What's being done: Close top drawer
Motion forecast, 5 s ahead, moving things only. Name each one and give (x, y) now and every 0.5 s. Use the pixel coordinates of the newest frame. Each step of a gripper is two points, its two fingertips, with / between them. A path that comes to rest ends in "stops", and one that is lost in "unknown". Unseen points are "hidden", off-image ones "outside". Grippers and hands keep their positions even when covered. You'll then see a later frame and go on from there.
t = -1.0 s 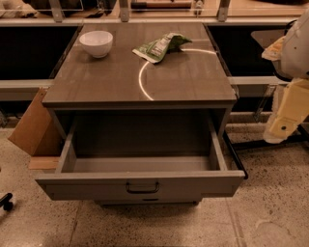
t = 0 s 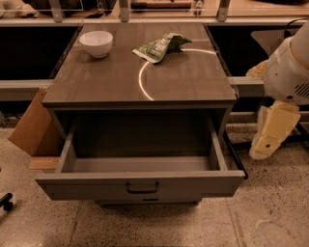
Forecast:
grey top drawer with black handle: (141, 157) (141, 157) (141, 157) (141, 157) (141, 157) (141, 157) (141, 157) (142, 155) (142, 147) (142, 139) (143, 133)
yellow robot gripper: (258, 158)/(253, 151) (241, 181)/(237, 174) (233, 197)/(229, 190) (227, 210)/(224, 202) (217, 208)/(215, 202) (209, 200)/(208, 195) (205, 203)/(203, 196) (197, 198)/(197, 192) (189, 189)/(189, 183) (186, 176)/(187, 170) (183, 165)/(184, 160)

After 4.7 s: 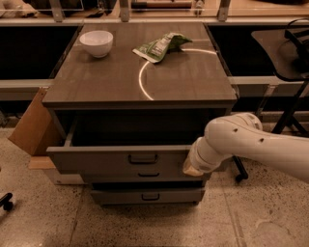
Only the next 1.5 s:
grey top drawer with black handle: (142, 137) (143, 131) (143, 125) (143, 122)
yellow robot gripper: (185, 172)/(186, 166) (182, 162)/(183, 156) (179, 152)/(179, 147) (177, 146)/(177, 140)

